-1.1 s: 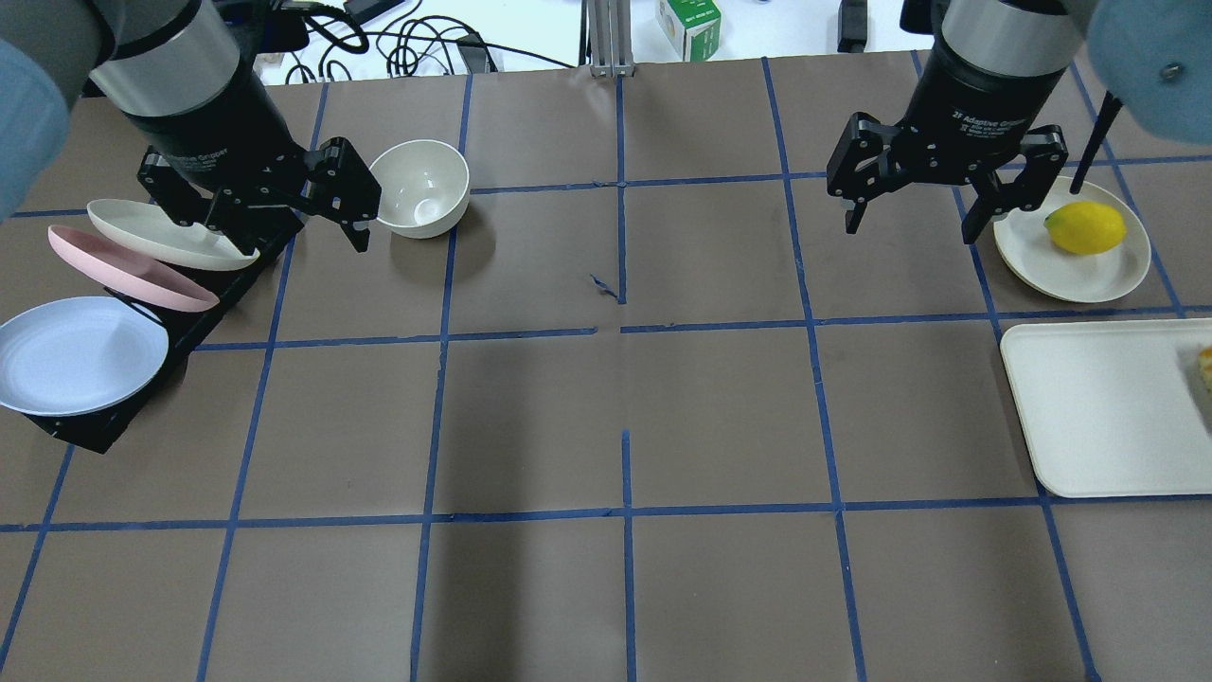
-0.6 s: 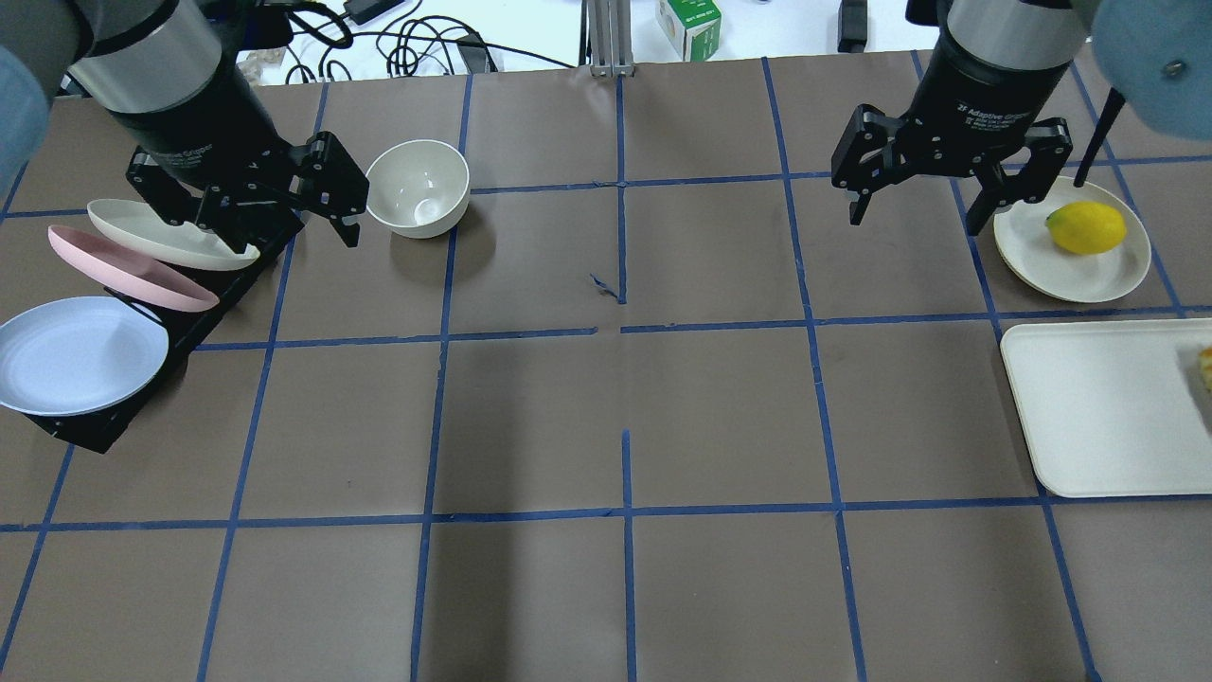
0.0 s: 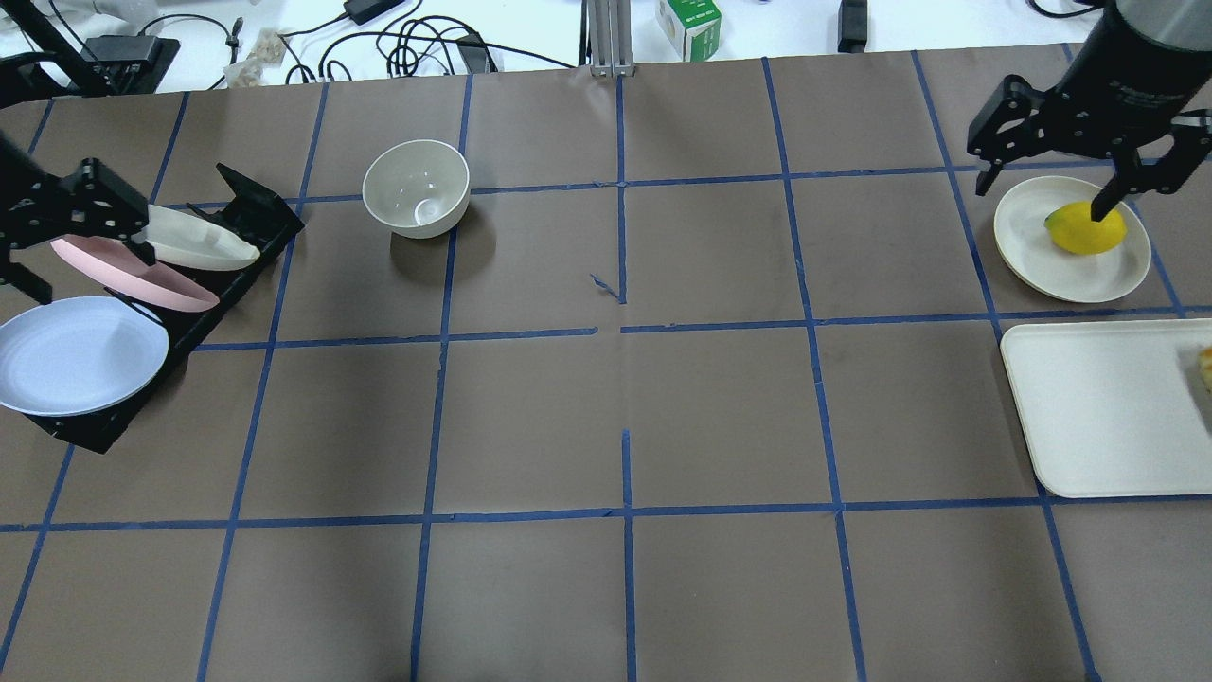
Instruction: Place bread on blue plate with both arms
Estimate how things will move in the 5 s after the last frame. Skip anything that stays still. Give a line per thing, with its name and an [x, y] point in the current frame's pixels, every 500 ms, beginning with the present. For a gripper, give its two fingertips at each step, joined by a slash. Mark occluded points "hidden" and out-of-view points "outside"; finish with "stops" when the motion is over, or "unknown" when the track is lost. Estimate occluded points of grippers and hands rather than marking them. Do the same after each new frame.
blue plate: [80, 354] [80, 354] [80, 354] [80, 354] [80, 354] [80, 354] [79, 354] [72, 352] [58, 351] [35, 353] [176, 338]
striped golden bread: [1208, 371] [1208, 371] [1208, 371] [1208, 371] [1208, 371] [1208, 371] [1208, 371] hidden hidden [1203, 237] [1074, 221]
robot's left gripper: [61, 300]/[156, 266] outside/[3, 314] outside outside outside/[9, 385] outside/[23, 379] outside/[6, 392] outside outside outside [62, 354]/[62, 354]
robot's right gripper: [981, 190]/[1088, 212] [1141, 236]/outside [1190, 273]/outside outside outside outside outside outside outside outside [1068, 187]/[1078, 188]

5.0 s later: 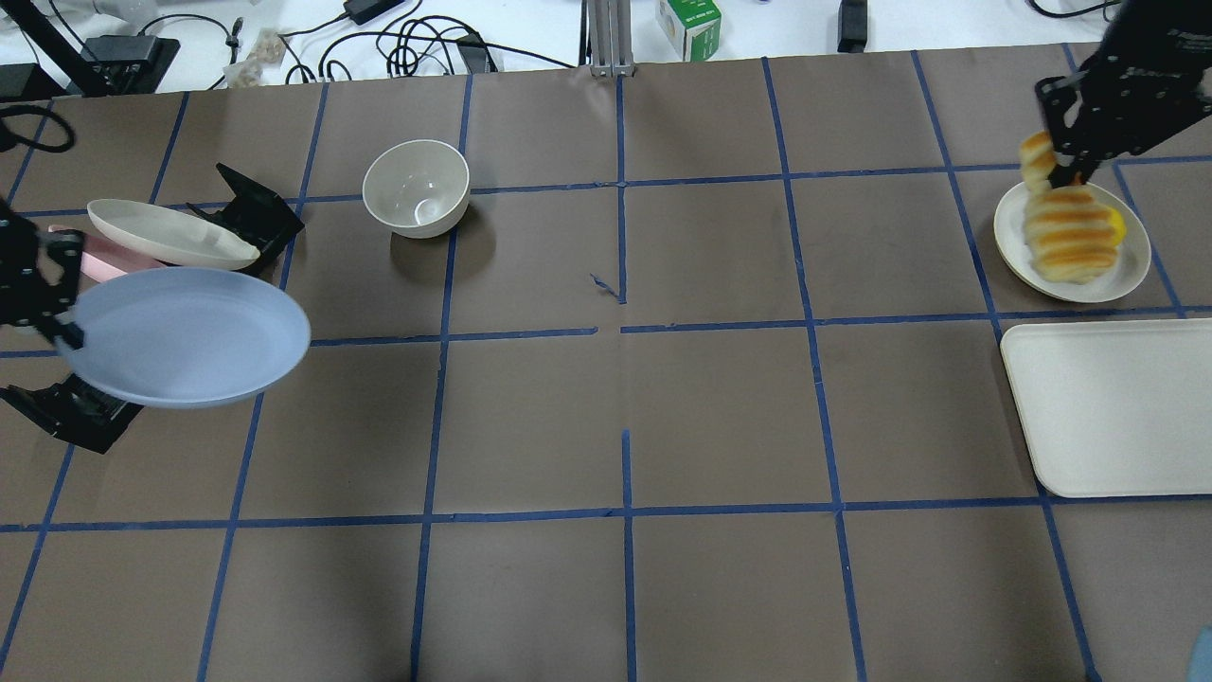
blue plate: [184, 337] [438, 315] [571, 330] [622, 346] stops
striped golden bread: [1068, 220] [878, 225] [754, 243] [681, 262] [644, 285] [631, 316] [624, 343] stops
robot's left gripper: [71, 353]/[71, 353] [375, 336]/[375, 336] [500, 352]/[500, 352] [556, 365]/[556, 365] [542, 354]/[567, 345] [443, 316]/[513, 296] [320, 237]/[412, 229] [267, 210]/[362, 198] [268, 220]/[360, 216] stops
robot's right gripper: [1063, 187]/[1073, 187] [873, 191]/[882, 192] [758, 210]/[767, 211] [686, 230]/[695, 232] [646, 254]/[654, 255] [630, 284]/[637, 285] [622, 318]/[629, 319] [613, 335]/[628, 336] [588, 326]/[656, 330] [624, 277]/[700, 282] [758, 221]/[847, 228]

